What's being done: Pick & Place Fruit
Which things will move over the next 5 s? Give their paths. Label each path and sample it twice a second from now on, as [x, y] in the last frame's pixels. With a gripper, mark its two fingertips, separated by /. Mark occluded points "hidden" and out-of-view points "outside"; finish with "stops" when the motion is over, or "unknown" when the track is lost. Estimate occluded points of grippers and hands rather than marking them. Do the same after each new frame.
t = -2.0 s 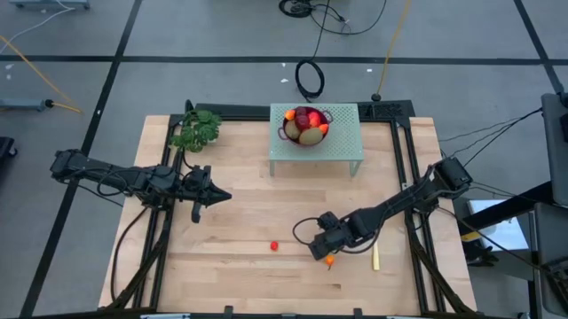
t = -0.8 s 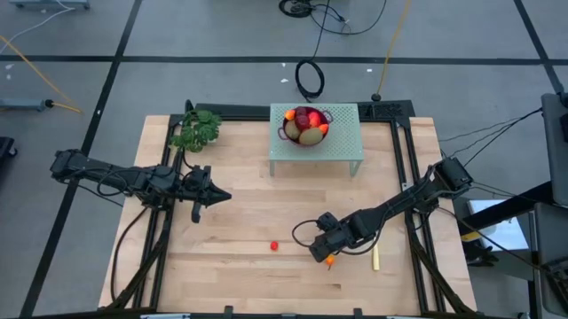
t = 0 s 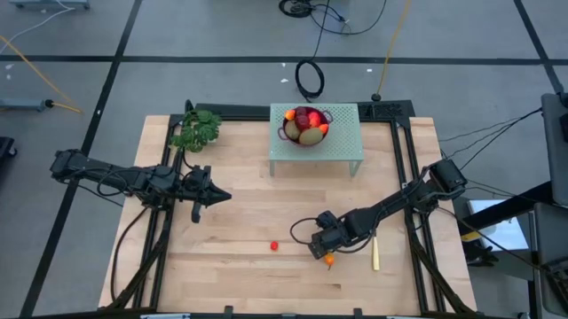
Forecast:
robot's right gripper: [319, 246]/[330, 239] [323, 244]/[329, 240] [322, 245]/[329, 240] [330, 246]/[337, 236] [335, 239]/[341, 229] [342, 246]/[340, 234] [341, 248]/[335, 236] [337, 250]/[332, 239] [337, 255]/[332, 243] stops

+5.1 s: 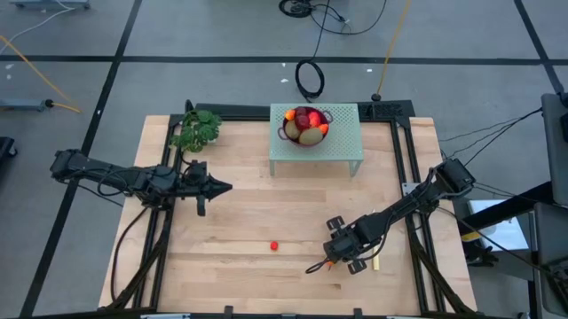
small orange fruit: hidden [332, 252] [321, 195] [316, 144] [322, 113] [319, 116] [319, 118] [318, 119] [320, 120] stops
robot's left gripper: [233, 187]/[233, 187] [233, 187]/[233, 187] [233, 187]/[233, 187] [233, 186]/[233, 186] [232, 179]/[232, 179] stops
robot's right gripper: [339, 251]/[336, 244] [345, 242]/[342, 235] [319, 200]/[321, 193] [311, 136]/[315, 130] [320, 111]/[323, 106] [314, 118]/[317, 113] [315, 120]/[318, 115] [313, 122]/[316, 116] [313, 120]/[317, 114] [313, 117]/[318, 109] [326, 135]/[326, 134]

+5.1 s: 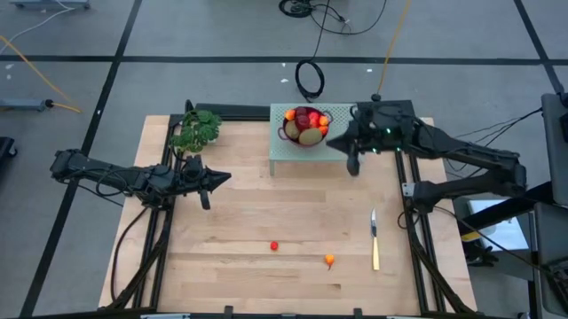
robot's right gripper: [328, 143]/[328, 143] [329, 192]/[329, 192] [326, 233]/[326, 233] [330, 261]/[330, 261] [335, 265]/[335, 265] [336, 263]/[341, 260] [328, 265]/[338, 261] [329, 264]/[339, 261] [329, 267]/[338, 263] [325, 263]/[334, 260] [324, 259]/[334, 254]

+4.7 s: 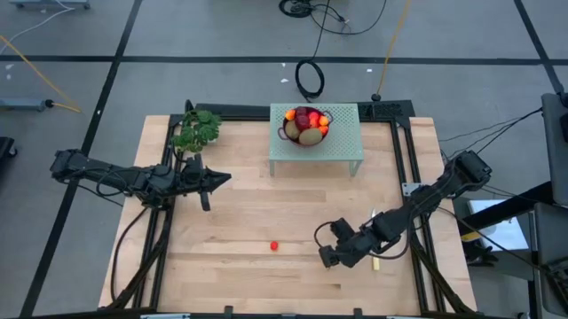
robot's right gripper: [323, 260]/[332, 256] [327, 262]/[337, 256] [326, 264]/[337, 259] [325, 260]/[336, 254] [326, 260]/[337, 254] [323, 262]/[334, 257] [324, 263]/[334, 257] [327, 261]/[334, 257] [329, 256]/[335, 253] [317, 214]/[322, 211] [318, 155]/[322, 153]

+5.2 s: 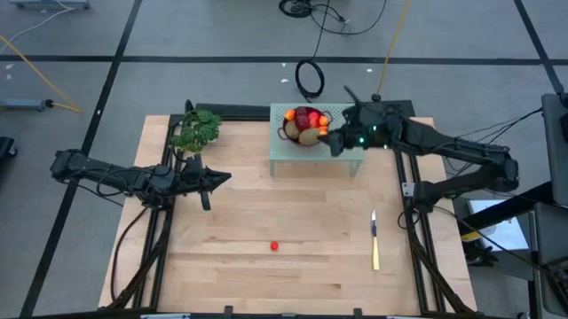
small orange fruit with stem: [322, 136] [321, 128] [319, 120] [318, 115] [318, 115] [318, 117] [316, 118] [316, 119] [317, 122] stops
robot's right gripper: [319, 136]/[323, 133] [318, 122]/[322, 119] [316, 119]/[320, 115] [314, 118]/[318, 114] [314, 118]/[318, 114] [314, 119]/[318, 115] [312, 120]/[316, 117] [310, 120]/[316, 116] [310, 119]/[316, 114] [316, 108]/[321, 102] [328, 112]/[328, 112]

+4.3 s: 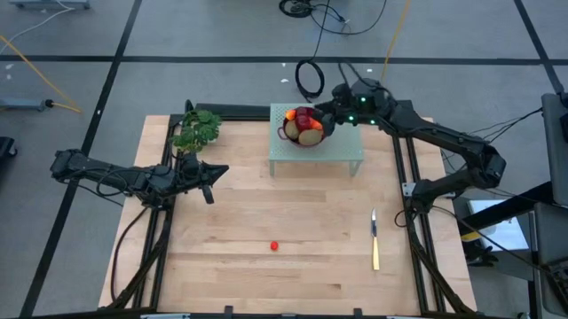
robot's left gripper: [229, 167]/[229, 167] [229, 166]/[229, 167] [230, 167]/[230, 167] [229, 178]/[229, 178] [243, 187]/[243, 188] [268, 206]/[268, 207] [284, 240]/[284, 241] [280, 256]/[280, 256] [281, 253]/[284, 254] [271, 244]/[288, 249] [268, 241]/[287, 246]
robot's right gripper: [310, 113]/[315, 106] [322, 112]/[323, 110] [340, 124]/[340, 123] [356, 143]/[356, 143] [363, 156]/[363, 156] [377, 166]/[377, 166] [389, 168]/[389, 167] [389, 170]/[389, 170] [390, 177]/[390, 177] stops

